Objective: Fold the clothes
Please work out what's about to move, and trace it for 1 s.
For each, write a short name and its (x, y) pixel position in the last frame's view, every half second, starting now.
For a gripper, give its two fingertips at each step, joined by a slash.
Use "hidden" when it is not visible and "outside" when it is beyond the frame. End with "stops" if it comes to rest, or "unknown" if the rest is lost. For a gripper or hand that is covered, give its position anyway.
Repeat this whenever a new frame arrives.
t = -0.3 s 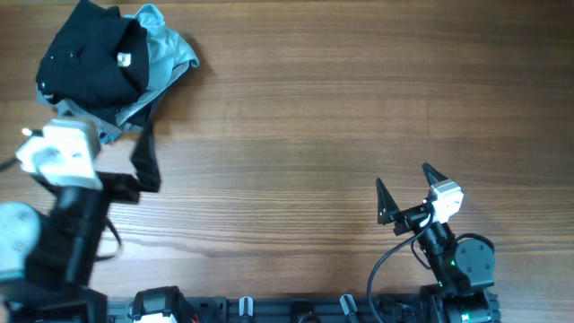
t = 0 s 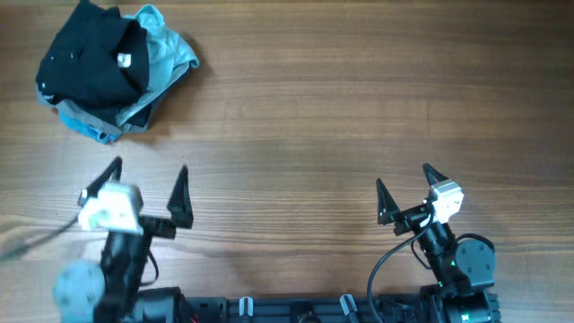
robot's left gripper: (121, 155)/(181, 163) (154, 166)/(202, 173) (159, 169)/(205, 175)

